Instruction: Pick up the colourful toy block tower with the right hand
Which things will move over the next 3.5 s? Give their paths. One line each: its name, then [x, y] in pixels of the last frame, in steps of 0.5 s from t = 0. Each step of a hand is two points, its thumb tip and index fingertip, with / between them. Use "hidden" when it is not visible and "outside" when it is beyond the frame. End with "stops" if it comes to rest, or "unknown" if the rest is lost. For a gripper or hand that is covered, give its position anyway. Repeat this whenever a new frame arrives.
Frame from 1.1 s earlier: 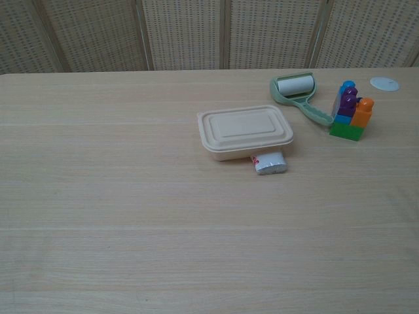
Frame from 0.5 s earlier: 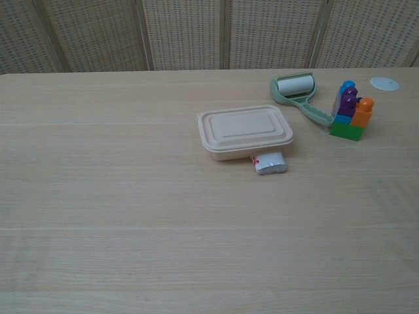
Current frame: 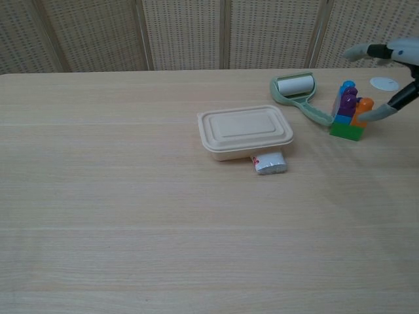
colourful toy block tower: [351, 113] [351, 113] [351, 113] [351, 113] [351, 109] [357, 84] [370, 36] [375, 3]
right robot hand: [358, 118]/[344, 55] [333, 112]/[326, 61] [343, 119]/[339, 69] [353, 126]/[346, 80] [354, 119]/[353, 86] [363, 97]/[362, 60] [375, 74]/[373, 33] outside

